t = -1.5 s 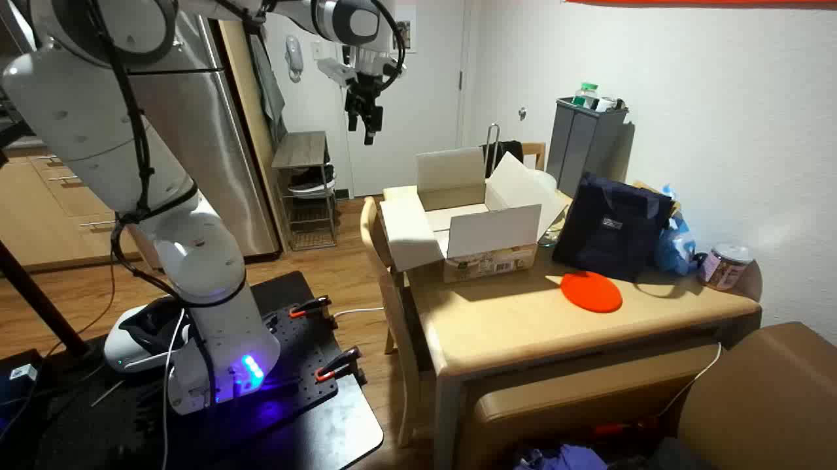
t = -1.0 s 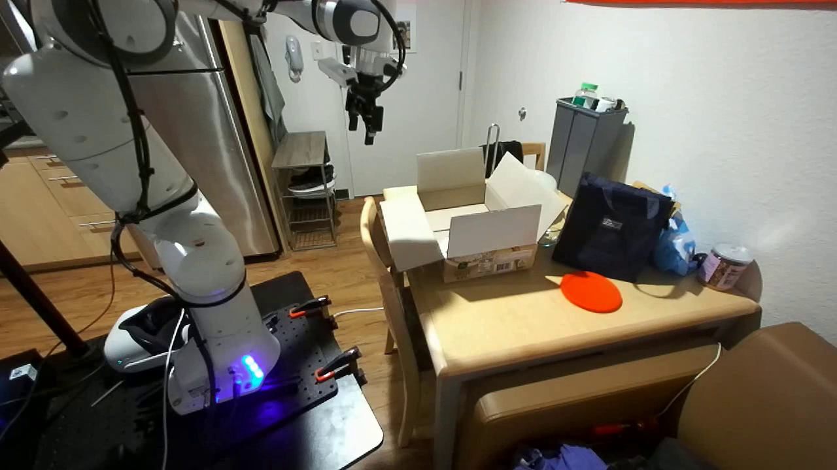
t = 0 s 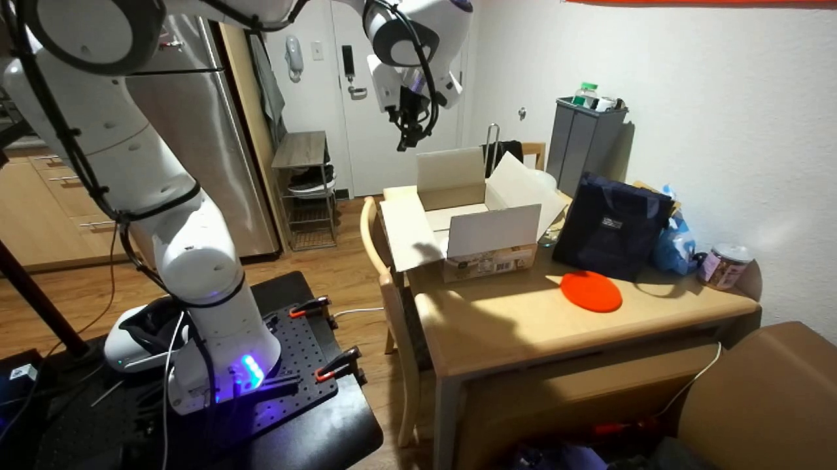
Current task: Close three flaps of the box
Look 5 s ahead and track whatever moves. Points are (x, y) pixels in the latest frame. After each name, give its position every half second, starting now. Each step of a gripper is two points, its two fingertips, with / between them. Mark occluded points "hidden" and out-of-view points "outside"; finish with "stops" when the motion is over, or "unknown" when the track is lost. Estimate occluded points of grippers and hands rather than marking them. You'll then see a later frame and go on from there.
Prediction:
gripper: (402, 151)/(394, 124) (419, 171)/(418, 138) (423, 176)/(423, 142) (444, 172)/(451, 136) (460, 203)/(472, 169) (467, 219)/(476, 203) (474, 221)/(474, 221) (462, 212)/(463, 211) stops

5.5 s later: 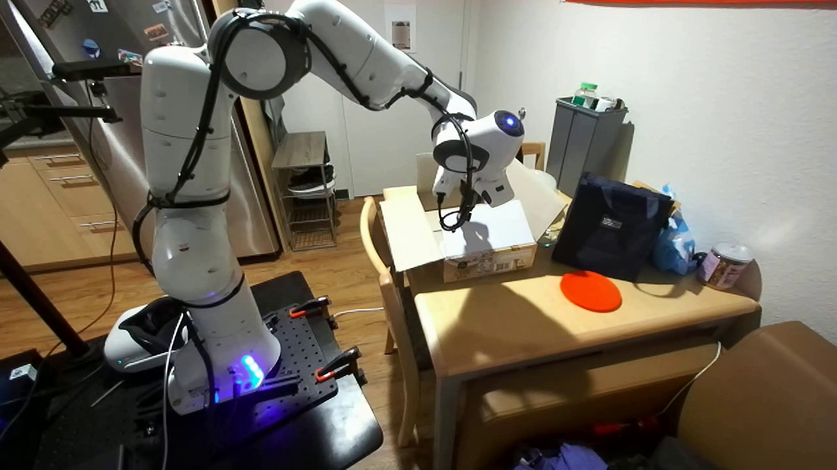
gripper: (460, 219)/(460, 219) (451, 218)/(451, 218) (445, 230)/(445, 230) (447, 234)/(447, 234) (447, 236)/(447, 235) (448, 244)/(448, 243) (448, 243)/(448, 242) (448, 237)/(448, 237) (446, 226)/(446, 225) (441, 215)/(441, 215) (434, 204)/(434, 203)

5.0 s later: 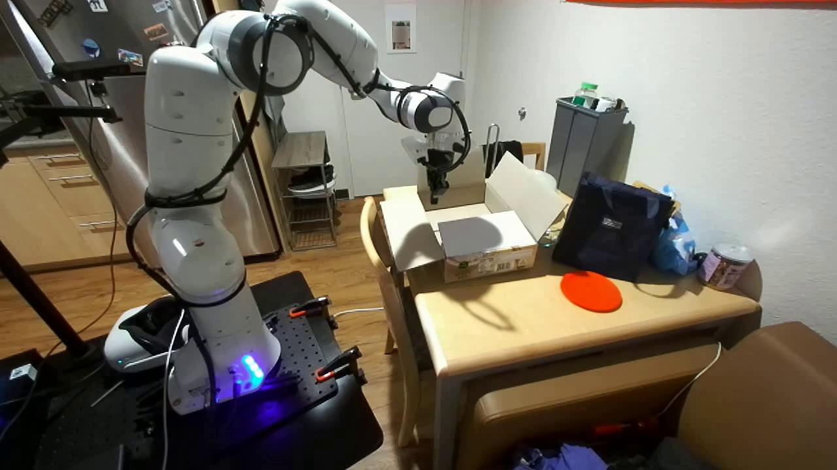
gripper: (434, 204)/(434, 203) (424, 195)/(424, 195) (426, 198)/(425, 198) (422, 179)/(422, 179) (408, 157)/(408, 157) (400, 141)/(400, 141) (424, 152)/(424, 152) (446, 156)/(445, 156) (455, 172)/(455, 172) (463, 197)/(463, 197) (458, 198)/(458, 198)

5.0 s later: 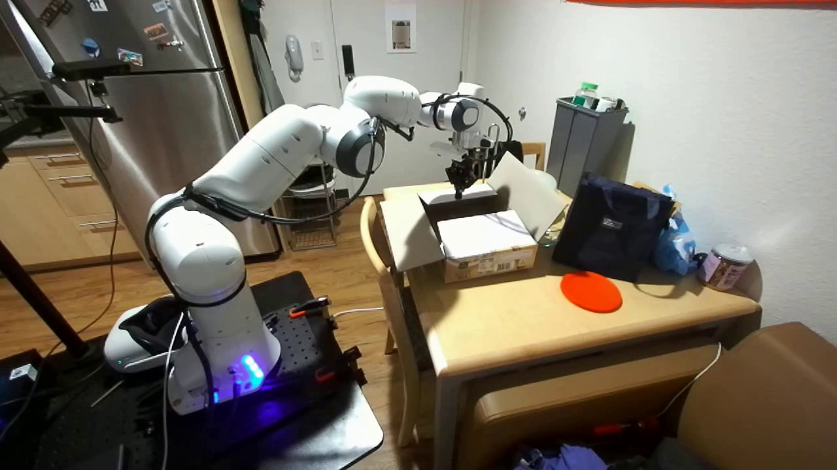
gripper: (458, 198)/(458, 198) (452, 199)/(452, 199) (452, 203)/(452, 202) (452, 204)/(452, 204) (452, 206)/(452, 205) (452, 206)/(452, 206) (452, 207)/(451, 207) (451, 201)/(451, 201) (448, 197)/(448, 197) (455, 190)/(455, 189) (470, 175)/(470, 175)

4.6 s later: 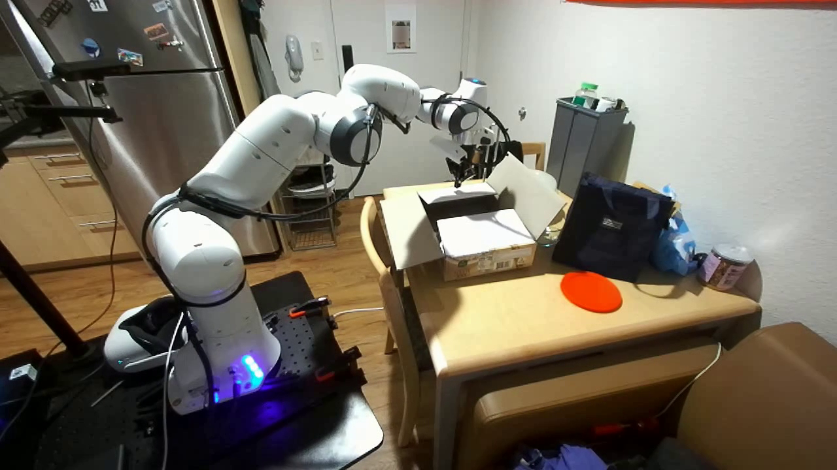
cardboard box: (475, 231) (475, 231) (475, 231) (475, 231) (474, 231) (474, 231) (473, 231) (473, 231) (472, 231) (466, 232) (458, 231)
gripper: (457, 187)/(457, 187) (475, 171)/(475, 171) (497, 151)/(497, 151) (515, 142)/(515, 141) (528, 162)/(528, 162) (533, 173)/(533, 173) (536, 170)/(536, 170) (535, 172)/(535, 172) (536, 173)/(535, 173) (524, 183)/(523, 183) (507, 194)/(507, 194)

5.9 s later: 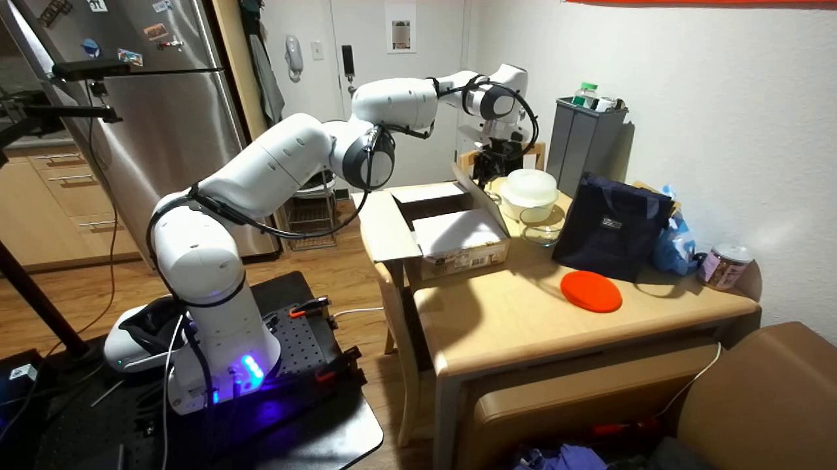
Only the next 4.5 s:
cardboard box: (443, 230) (437, 228) (433, 228) (430, 227) (429, 227) stops
gripper: (480, 190)/(480, 190) (472, 190)/(471, 190) (467, 188)/(467, 188) (464, 187)/(464, 187) (463, 181)/(463, 180) (460, 177)/(460, 176) (455, 176)/(455, 176) (452, 181)/(452, 181) (448, 188)/(448, 187) (435, 208)/(435, 208)

